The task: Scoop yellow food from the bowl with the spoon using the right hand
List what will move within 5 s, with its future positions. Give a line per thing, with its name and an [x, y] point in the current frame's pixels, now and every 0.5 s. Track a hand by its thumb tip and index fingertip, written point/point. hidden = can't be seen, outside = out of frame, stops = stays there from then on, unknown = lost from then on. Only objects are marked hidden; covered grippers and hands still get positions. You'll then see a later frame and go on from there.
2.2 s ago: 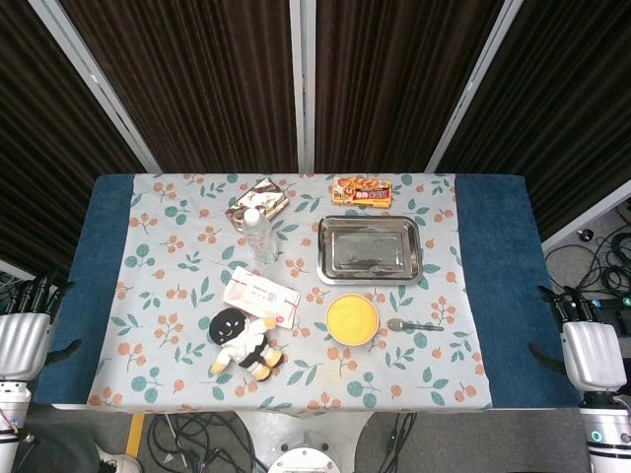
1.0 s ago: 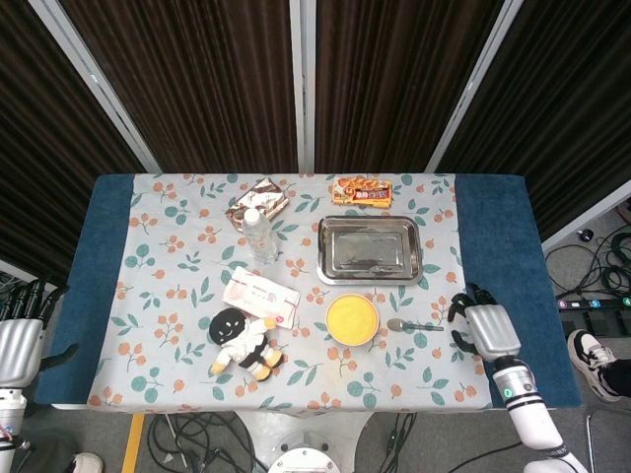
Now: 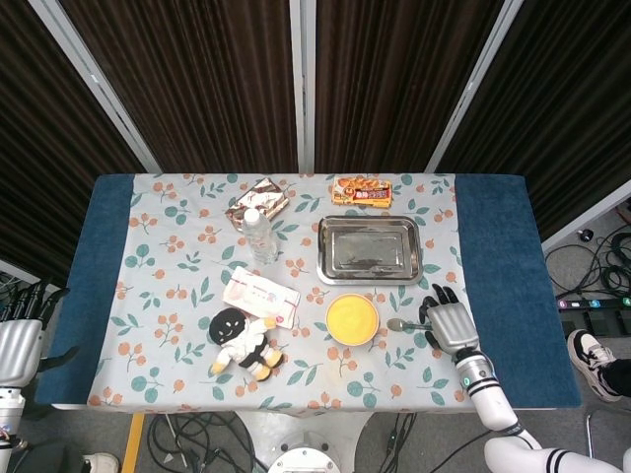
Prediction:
metal spoon: [411, 326] [412, 329] [416, 329] [401, 319] [374, 305] [349, 306] stops
left hand: [78, 347]/[69, 289] [76, 347]/[67, 289] [75, 348]/[64, 290] [74, 348]/[63, 290] [73, 349]/[62, 291] [71, 351]/[59, 293] stops
right hand: [427, 331]/[422, 323] [425, 330]/[421, 324] [429, 326]/[425, 321] [413, 315]/[408, 309] [381, 299]/[376, 294] [362, 303]/[356, 298] [364, 302]/[357, 297] [364, 302]/[358, 297] [362, 302]/[356, 297] [361, 302]/[354, 297] [360, 298]/[352, 293]

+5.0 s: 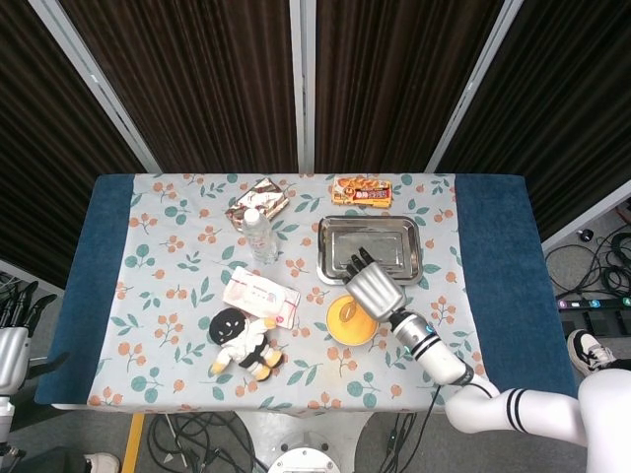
robot's right hand: [357, 276] [361, 276] [350, 285] [350, 286] [358, 270] [348, 283] [351, 288] [357, 279] [347, 286] [350, 278] [347, 290]

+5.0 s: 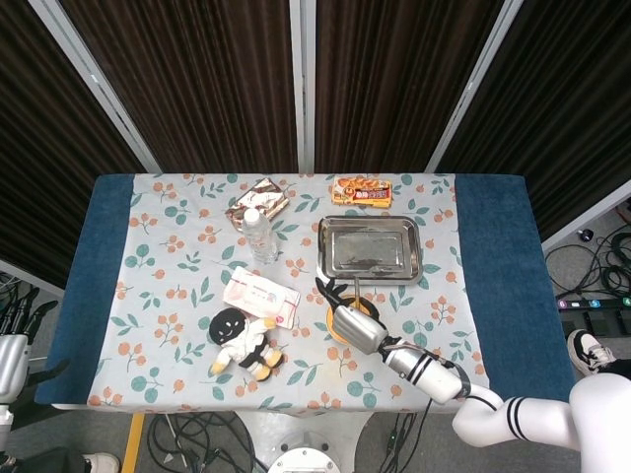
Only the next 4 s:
metal spoon: [357, 308] [353, 307] [348, 305] [353, 297] [358, 296] [364, 283] [369, 259] [367, 251] [364, 250]
right hand: [360, 300]/[354, 300] [356, 296]/[349, 296] [351, 295]/[344, 295] [356, 287]/[350, 287] [362, 286]/[356, 286] [370, 273]/[363, 272] [378, 250]/[371, 247] [380, 244]/[375, 239] [380, 244]/[375, 239]

